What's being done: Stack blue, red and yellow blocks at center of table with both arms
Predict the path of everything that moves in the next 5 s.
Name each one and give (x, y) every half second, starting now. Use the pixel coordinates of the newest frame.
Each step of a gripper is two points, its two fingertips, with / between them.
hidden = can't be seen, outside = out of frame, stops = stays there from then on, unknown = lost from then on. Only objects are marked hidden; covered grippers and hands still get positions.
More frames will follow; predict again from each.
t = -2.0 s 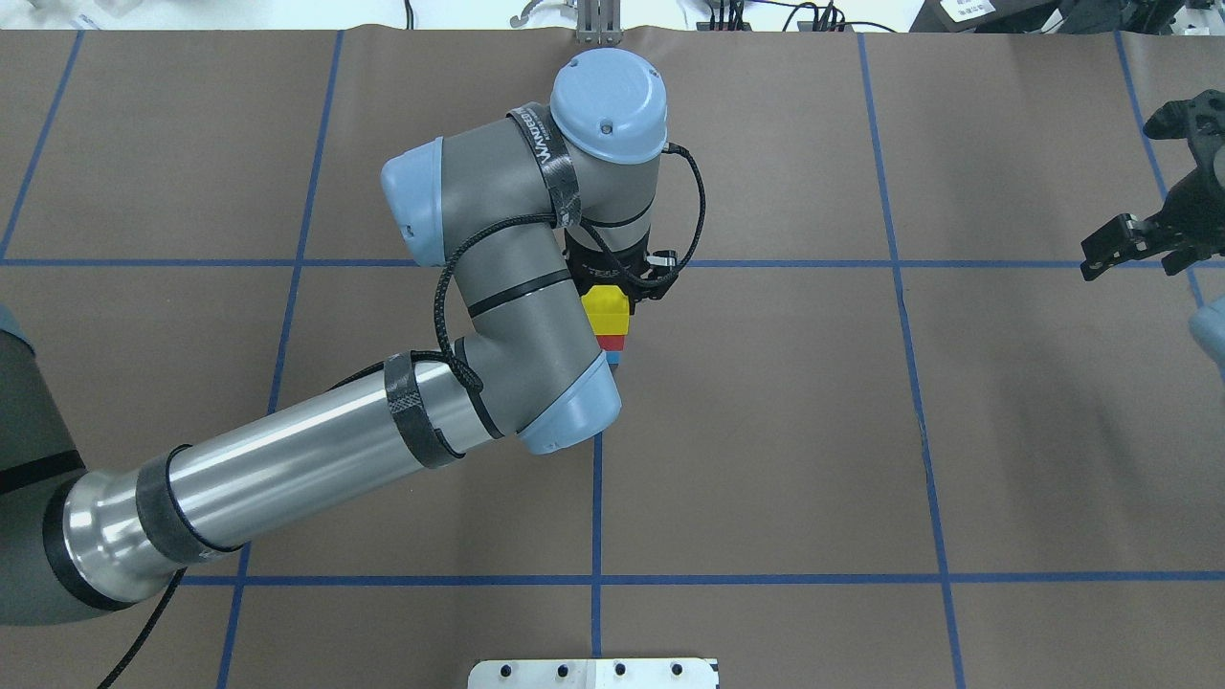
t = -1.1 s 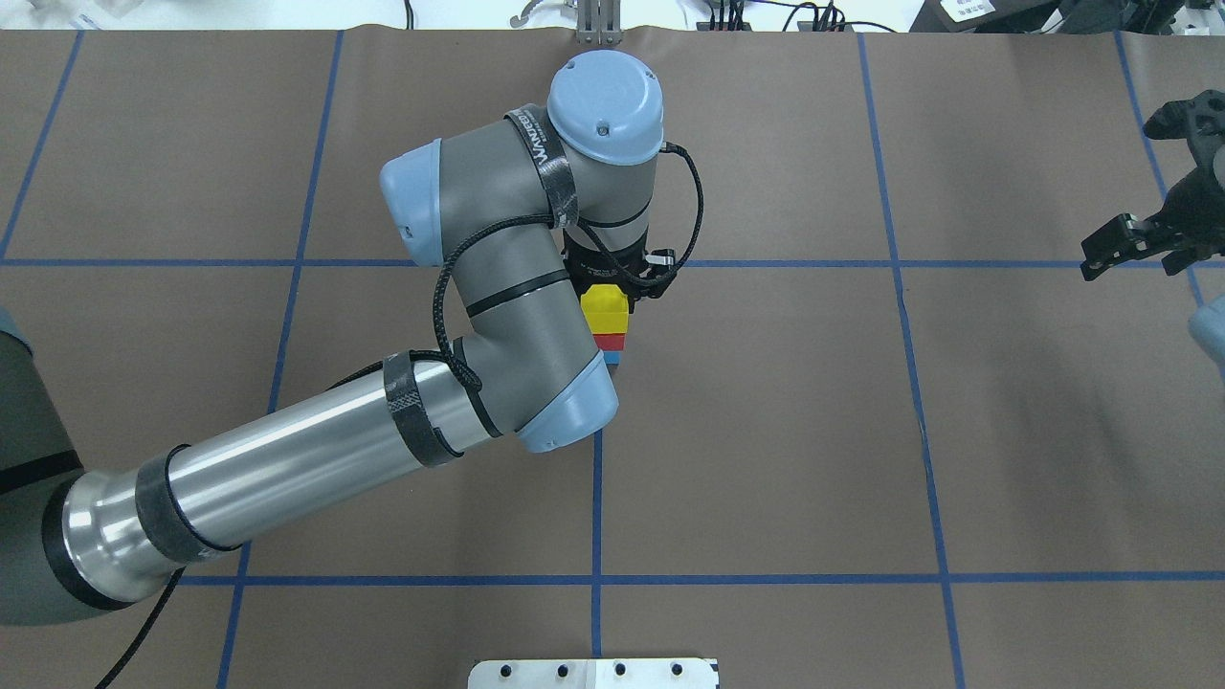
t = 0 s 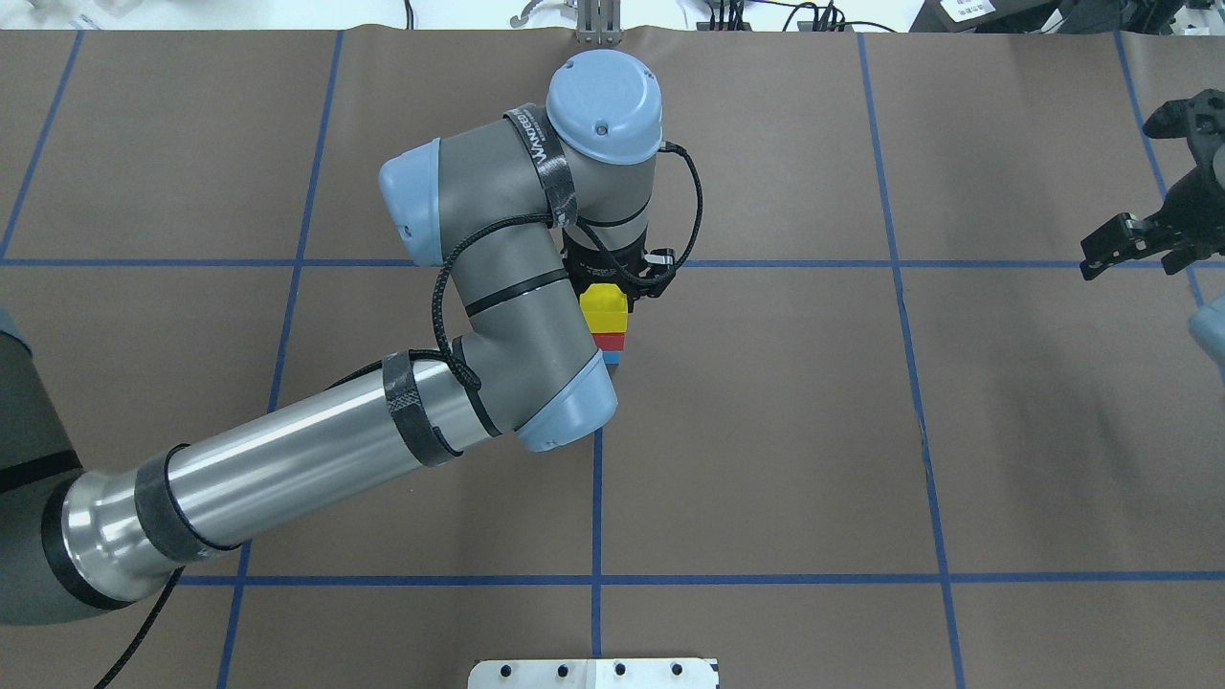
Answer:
robot's left gripper: (582, 303)/(627, 304) (581, 304)/(625, 305) (580, 305)/(626, 306) (567, 301)/(639, 303) (532, 281)/(613, 282) (272, 248)/(355, 267) outside/(16, 245) outside outside stops
robot's right gripper: (1086, 274)/(1162, 268) (1087, 274)/(1163, 269) (1087, 274)/(1163, 269) (1086, 274)/(1162, 268) (1085, 273)/(1161, 267) (1087, 273)/(1163, 267) (1103, 258)/(1180, 254) (1167, 244)/outside (1205, 265)/outside outside outside

